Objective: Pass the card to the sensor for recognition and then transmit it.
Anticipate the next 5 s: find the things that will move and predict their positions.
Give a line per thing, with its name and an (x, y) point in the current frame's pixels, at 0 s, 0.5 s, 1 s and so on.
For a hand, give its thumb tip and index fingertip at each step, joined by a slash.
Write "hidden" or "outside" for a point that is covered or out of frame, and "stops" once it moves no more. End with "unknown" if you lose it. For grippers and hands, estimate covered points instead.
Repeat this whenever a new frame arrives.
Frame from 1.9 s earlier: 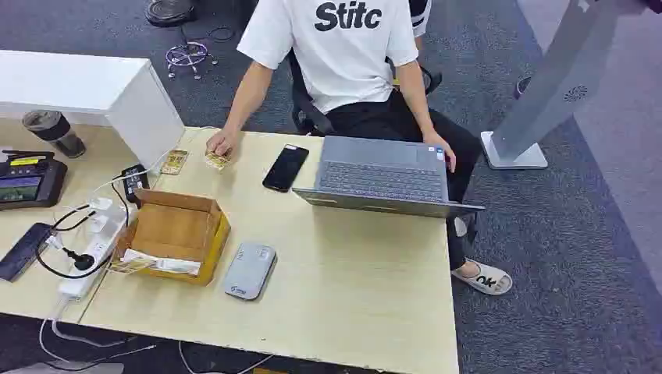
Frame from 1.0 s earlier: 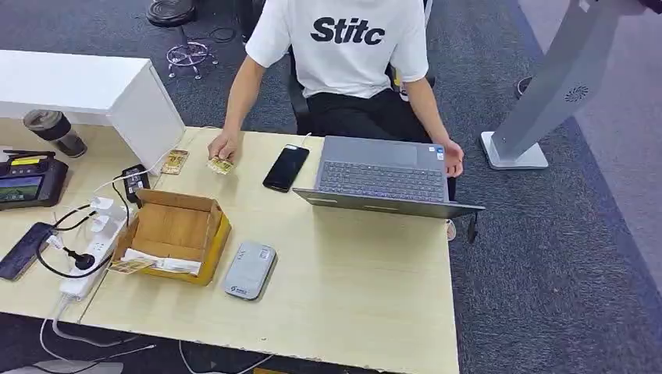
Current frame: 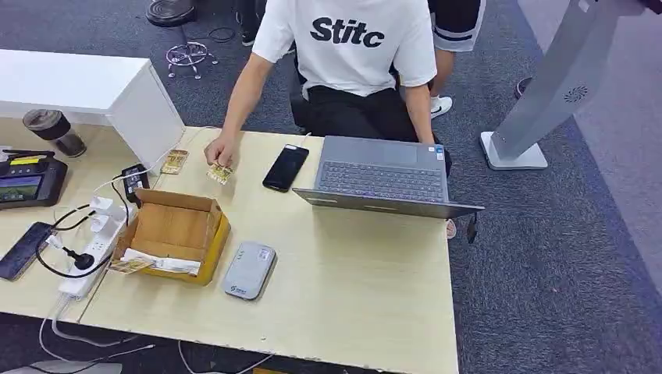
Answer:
yellow printed card: (219, 172) (217, 172) (214, 173) (212, 173) (210, 173) (209, 156) (203, 161) (197, 172) (180, 168) (174, 168) (193, 196)
black smartphone: (286, 167) (286, 167) (286, 167) (287, 169) (297, 174) stops
robot hand: outside outside outside (51, 224)/(1, 246) (96, 209)/(8, 177) (156, 185)/(80, 126) (190, 178)/(136, 114) (190, 182)/(155, 123) (175, 175)/(167, 156) (171, 173)/(168, 164) (189, 201)/(189, 192)
human hand on the left: (222, 164)/(211, 163) (220, 164)/(208, 163) (217, 164)/(205, 163) (216, 165)/(204, 163) (214, 165)/(202, 162) (211, 148)/(200, 147) (205, 153)/(196, 155) (200, 166)/(192, 168) (187, 163)/(180, 166) (248, 128)/(239, 132) (290, 79)/(281, 81)
human hand on the right: (426, 156)/(433, 167) (419, 149)/(430, 157) (413, 142)/(427, 146) (349, 117)/(351, 129) (299, 129)/(302, 150) (318, 119)/(319, 136) (378, 130)/(383, 139) (388, 137)/(395, 145) stops

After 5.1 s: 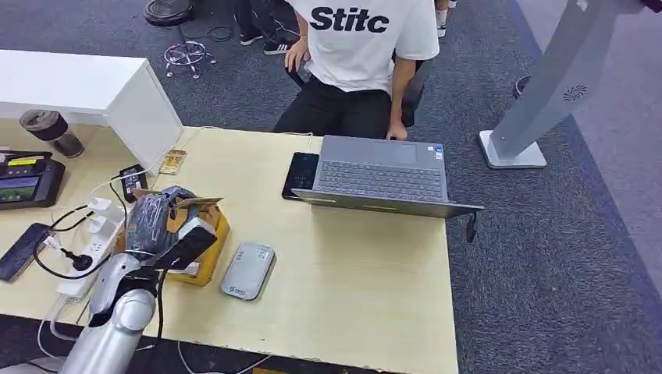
yellow printed card: (198, 202) (204, 206) (210, 212) (226, 227) (233, 236) (233, 239) (234, 242) stops
robot hand: (193, 208)/(194, 199) (199, 211)/(201, 202) (205, 216)/(207, 208) (221, 231)/(222, 223) (228, 239)/(229, 230) (228, 242)/(230, 234) (229, 245)/(231, 237) stops
human hand on the left: (297, 68)/(288, 70) (297, 77)/(288, 80) (300, 78)/(289, 84) (299, 76)/(289, 82) (299, 74)/(289, 81) (299, 74)/(289, 81) (299, 74)/(289, 81) (299, 74)/(289, 81) (282, 82)/(275, 95) (264, 166)/(254, 172) (264, 162)/(254, 168)

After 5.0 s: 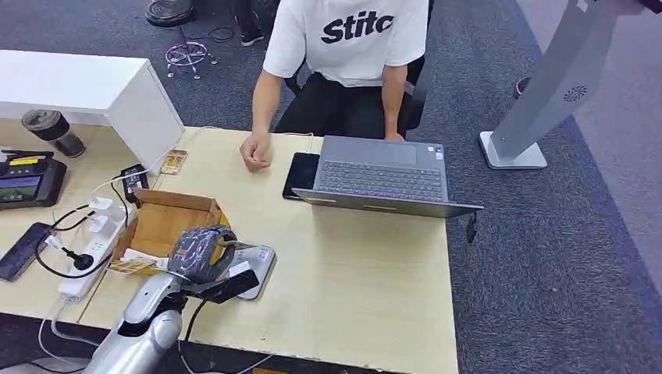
yellow printed card: (237, 244) (237, 244) (235, 236) (231, 224) (223, 220) (231, 219) (234, 213) (236, 207) (236, 204) (238, 187) (239, 170)
robot hand: (231, 248)/(233, 240) (231, 248)/(233, 240) (229, 240)/(231, 232) (224, 227)/(227, 219) (217, 224)/(220, 216) (225, 222)/(229, 214) (229, 217)/(231, 208) (230, 212)/(231, 202) (230, 210)/(229, 199) (229, 208)/(217, 176) (228, 205)/(204, 153)
human hand on the left: (264, 162)/(254, 168) (258, 160)/(248, 164) (249, 180)/(235, 179) (241, 212)/(220, 205) (235, 218)/(208, 204) (234, 215)/(215, 207) (240, 209)/(225, 205) (242, 204)/(228, 200) (242, 201)/(228, 198) (240, 182)/(230, 183) (239, 163)/(232, 168)

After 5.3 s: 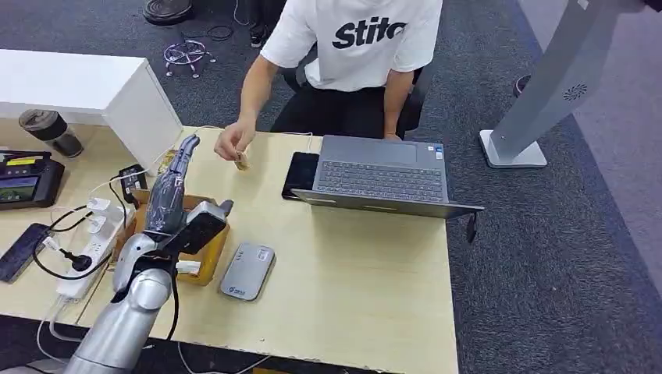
yellow cardboard box: (172, 237) (172, 237) (172, 237) (172, 237) (172, 237) (172, 237) (188, 219) stops
robot hand: (228, 204)/(197, 138) (227, 203)/(195, 138) (222, 201)/(186, 137) (213, 206)/(174, 141) (203, 216)/(162, 150) (193, 226)/(150, 159) (187, 247)/(151, 177) (179, 252)/(145, 182) (149, 262)/(119, 193) (128, 277)/(110, 208) (124, 285)/(113, 218)
human hand on the left: (238, 152)/(234, 159) (233, 157)/(224, 157) (228, 152)/(220, 153) (225, 163)/(213, 163) (224, 185)/(206, 185) (223, 208)/(200, 208) (237, 190)/(217, 188) stops

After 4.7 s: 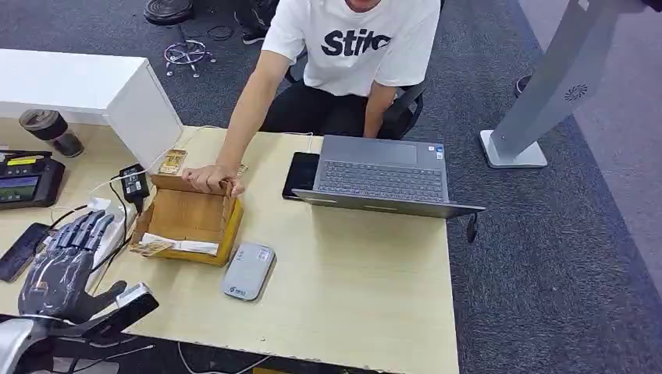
yellow cardboard box: (188, 220) (188, 220) (188, 220) (185, 222) (177, 229) stops
yellow printed card: (151, 247) (151, 247) (151, 247) (148, 249) (141, 253) (139, 254) (139, 254) (139, 254) (168, 261) (174, 262) (176, 262)
robot hand: (123, 284)/(111, 216) (124, 286)/(115, 219) (151, 278)/(145, 213) (161, 275)/(155, 214) (165, 272)/(159, 209) (169, 271)/(165, 209) (169, 271)/(165, 210) (169, 271)/(165, 210) (186, 268)/(188, 251) (189, 268)/(192, 259) (191, 267)/(194, 259)
human hand on the left: (234, 194)/(215, 189) (234, 194)/(216, 189) (234, 194)/(215, 189) (231, 197)/(212, 192) (222, 207)/(205, 201) stops

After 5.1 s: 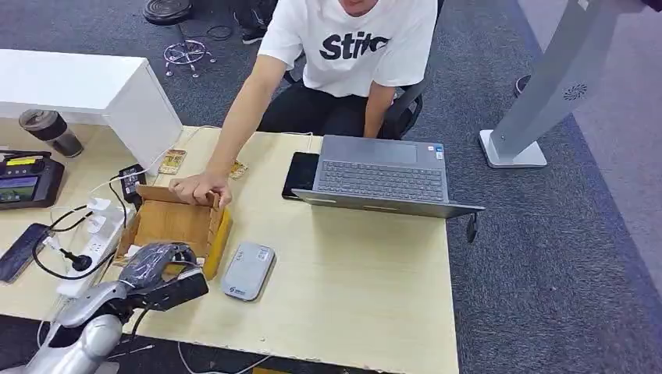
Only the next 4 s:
yellow printed card: (177, 262) (174, 249) (172, 236) (171, 236) (169, 221) (155, 200) (141, 179) (132, 166) (134, 161)
robot hand: (191, 267)/(194, 259) (187, 253)/(191, 245) (183, 239)/(187, 230) (182, 239)/(186, 230) (180, 224)/(185, 217) (166, 203)/(171, 195) (152, 182)/(156, 173) (143, 170)/(146, 161) (142, 167)/(145, 153)
human hand on the left: (222, 207)/(202, 202) (222, 203)/(201, 201) (222, 198)/(201, 199) (209, 156)/(189, 162) (212, 145)/(195, 157) (185, 149)/(183, 167) (159, 152)/(171, 177) (137, 152)/(149, 174) (136, 156)/(137, 166)

